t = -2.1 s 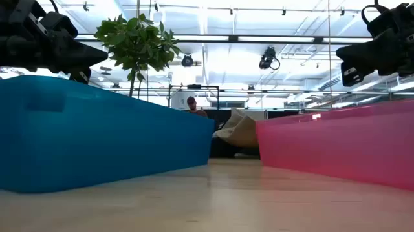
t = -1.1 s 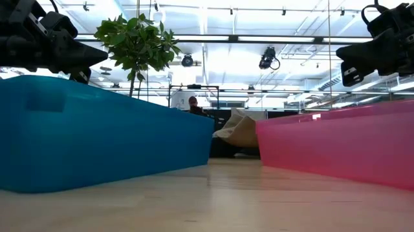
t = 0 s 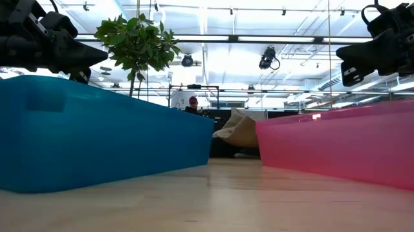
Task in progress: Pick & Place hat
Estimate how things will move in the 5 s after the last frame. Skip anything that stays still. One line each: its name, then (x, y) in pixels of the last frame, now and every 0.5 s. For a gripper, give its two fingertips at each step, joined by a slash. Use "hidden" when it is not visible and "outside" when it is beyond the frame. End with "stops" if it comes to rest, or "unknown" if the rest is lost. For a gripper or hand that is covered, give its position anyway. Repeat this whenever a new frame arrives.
robot's left gripper: (108, 57)/(108, 57) (108, 57)/(108, 57) (108, 57)/(108, 57) (108, 63)/(108, 63) (110, 41)/(110, 41) outside outside outside outside outside outside
robot's right gripper: (341, 50)/(340, 50) (341, 50)/(340, 50) (341, 50)/(340, 50) (341, 50)/(340, 50) (332, 31)/(332, 32) outside outside outside (319, 11)/(325, 18) (300, 48)/(316, 55) (284, 54)/(298, 61)

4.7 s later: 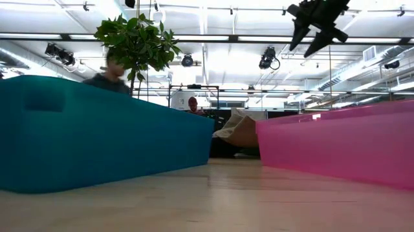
tan baseball cap: hidden hidden hidden hidden hidden hidden (293, 99) (281, 54) (269, 10) (258, 1) (251, 1)
robot's right gripper: (291, 49)/(306, 55) (291, 72)/(311, 78) (301, 101)/(328, 105) (295, 125)/(323, 136) (297, 129)/(312, 136) (299, 124)/(300, 124) (293, 82)/(293, 82) (282, 4)/(282, 4) outside outside outside

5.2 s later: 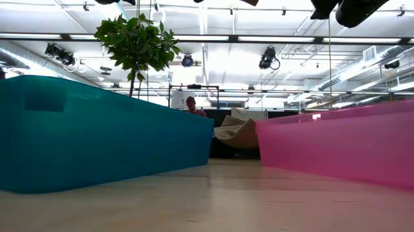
tan baseball cap: (249, 1) (245, 1) (233, 2) (234, 2) (199, 5) (130, 15) (122, 33) (110, 44) (99, 60) (128, 85) (142, 98)
robot's left gripper: outside outside outside outside outside outside outside outside (72, 1)/outside (136, 63)/(135, 63) (159, 102)/(158, 102)

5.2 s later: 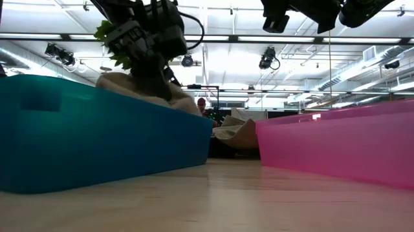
tan baseball cap: (148, 103) (154, 102) (164, 101) (163, 103) stops
blue plastic bin: (96, 134) (98, 134) (105, 135) stops
robot's left gripper: (168, 99)/(168, 98) (179, 86)/(178, 85) (192, 87)/(189, 82) (194, 93)/(189, 75) (195, 89)/(196, 78) (195, 67)/(197, 53) (204, 7)/outside outside outside outside outside
robot's right gripper: outside outside outside outside outside outside (247, 6)/(245, 35) (254, 9)/(250, 35) (255, 56)/(259, 69) (257, 108)/(261, 117) (262, 124)/(264, 130)

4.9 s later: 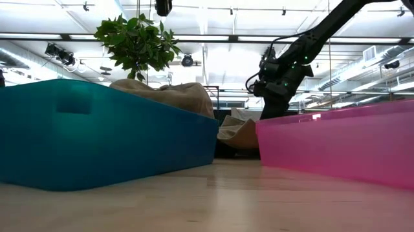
tan baseball cap: (243, 133) (244, 135) (247, 109) (256, 48) (275, 1) hidden hidden hidden hidden (171, 18) (184, 6)
robot's right gripper: (262, 123)/(264, 130) (264, 127)/(264, 128) (266, 102)/(266, 102) (276, 32)/(276, 32) outside outside outside outside outside outside outside/(256, 4)

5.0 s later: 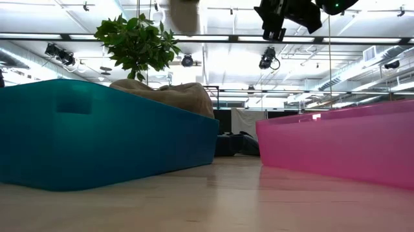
tan baseball cap: (184, 6) hidden (122, 8) (142, 26) (110, 18) (85, 26) (99, 34) (114, 47) (133, 61) (159, 77) (171, 87)
robot's left gripper: outside outside outside outside outside outside outside (78, 8)/(77, 8) (129, 42)/(127, 41) (155, 74)/(153, 73) (172, 95)/(166, 92)
robot's right gripper: outside/(256, 4) outside/(256, 18) outside/(258, 25) outside/(267, 32) outside/(268, 33) (272, 13)/(266, 45) (266, 20)/(265, 51) (261, 17)/(262, 49) (260, 13)/(260, 46) (261, 13)/(260, 46) (267, 17)/(267, 50)

